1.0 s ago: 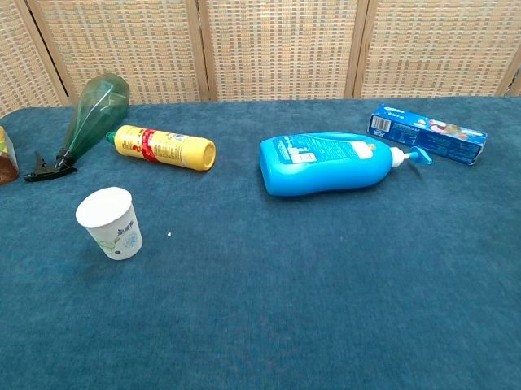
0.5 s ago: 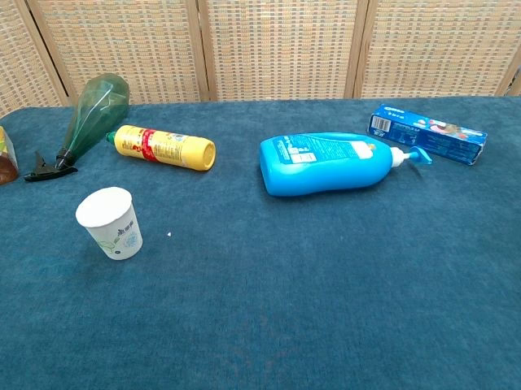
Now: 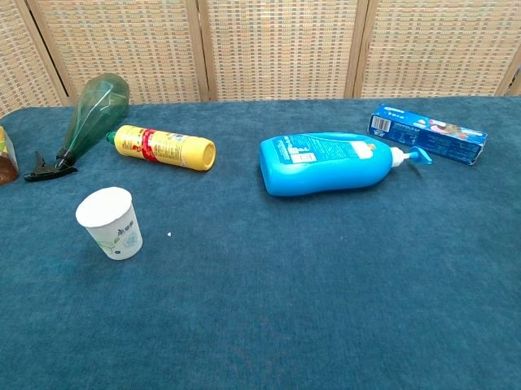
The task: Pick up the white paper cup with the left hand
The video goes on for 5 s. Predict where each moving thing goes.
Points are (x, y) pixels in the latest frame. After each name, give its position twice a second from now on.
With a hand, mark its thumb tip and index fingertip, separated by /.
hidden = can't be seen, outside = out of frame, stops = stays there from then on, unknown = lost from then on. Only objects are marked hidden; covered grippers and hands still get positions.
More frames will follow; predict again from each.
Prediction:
white paper cup: (110, 223) (110, 223) (110, 223) (110, 223) (116, 218) (153, 205) (165, 212) (158, 222) stops
left robot hand: outside (0, 199)/(27, 124) (76, 236)/(123, 157) (95, 238)/(137, 174) (109, 226)/(134, 183) (145, 212)/(158, 174) (156, 226)/(171, 184) (144, 237)/(169, 184) (142, 237)/(177, 184) (164, 253)/(190, 214) (166, 255)/(192, 218)

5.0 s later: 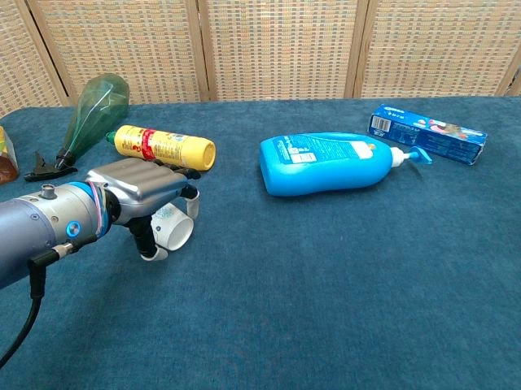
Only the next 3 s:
white paper cup: (158, 220) (154, 218) (173, 209) (170, 213) (173, 227) (163, 226) (166, 227)
left robot hand: (166, 255)/(192, 218) (163, 245)/(184, 214) (190, 224)/(204, 191) (177, 211)/(187, 180) (177, 223)/(189, 193) (156, 234)/(173, 188) (126, 201)/(135, 124)

